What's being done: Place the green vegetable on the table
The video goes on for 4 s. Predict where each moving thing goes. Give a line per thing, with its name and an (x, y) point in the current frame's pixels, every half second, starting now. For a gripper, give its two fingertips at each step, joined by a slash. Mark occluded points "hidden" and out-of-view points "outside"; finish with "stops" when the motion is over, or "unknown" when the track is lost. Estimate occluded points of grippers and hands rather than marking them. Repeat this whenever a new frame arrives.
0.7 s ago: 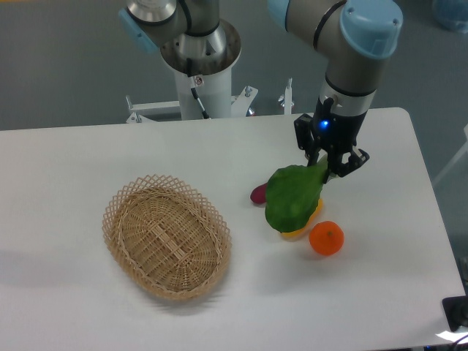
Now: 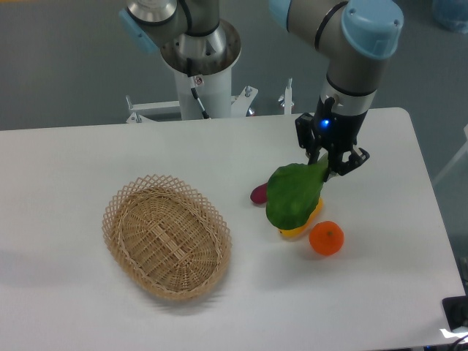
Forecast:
green leafy vegetable: (297, 192) (315, 174) (333, 156) (335, 161) (332, 170) (330, 175) stops
gripper: (329, 178)/(313, 167) (340, 161)/(326, 149) (364, 144)/(352, 132) (357, 157)/(347, 145) (358, 163)/(347, 151) (358, 167)/(344, 150) (377, 165)/(351, 140) (401, 159)/(364, 138) (430, 126)/(386, 106)

